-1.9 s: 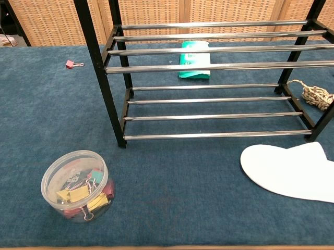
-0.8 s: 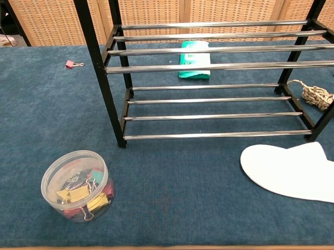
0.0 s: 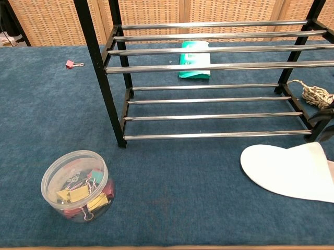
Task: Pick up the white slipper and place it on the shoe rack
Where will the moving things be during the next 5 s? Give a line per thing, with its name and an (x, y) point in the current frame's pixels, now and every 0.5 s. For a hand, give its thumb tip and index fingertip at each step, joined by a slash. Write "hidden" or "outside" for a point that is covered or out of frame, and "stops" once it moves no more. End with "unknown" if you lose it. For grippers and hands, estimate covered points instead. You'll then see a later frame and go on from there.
white slipper: (299, 173) (299, 173) (299, 174) (300, 177) (302, 172) (304, 153) (313, 139) (321, 95) (318, 68) (310, 67) (301, 62)
black five-fingered robot hand: (333, 169)/(319, 141) (326, 171)/(300, 146) (321, 170)/(291, 153) (321, 171)/(298, 161) (321, 163)/(303, 154) (322, 144)/(306, 133) (333, 142)/(319, 129) outside outside (331, 52)/(317, 40) (313, 42)/(301, 31)

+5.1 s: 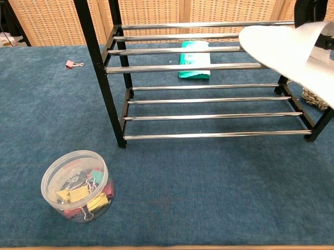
white slipper: (299, 60) (292, 58) (284, 47) (277, 40) (273, 41) stops
black five-fingered robot hand: (309, 40)/(297, 29) (293, 33)/(283, 25) (278, 20)/(270, 12) (269, 12)/(264, 4) (264, 13)/(260, 5) (265, 14)/(261, 1) (266, 21)/(264, 0) (268, 22)/(260, 0) (270, 23)/(259, 0) (279, 31)/(270, 3) (297, 43)/(285, 14)

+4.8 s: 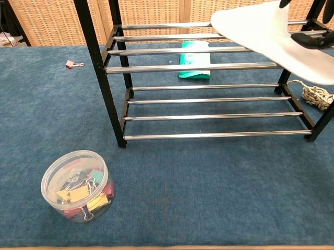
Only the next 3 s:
black five-fingered robot hand: (291, 36)/(280, 7) (305, 54)/(293, 24) (314, 69)/(297, 38) (320, 79)/(300, 47) outside outside outside

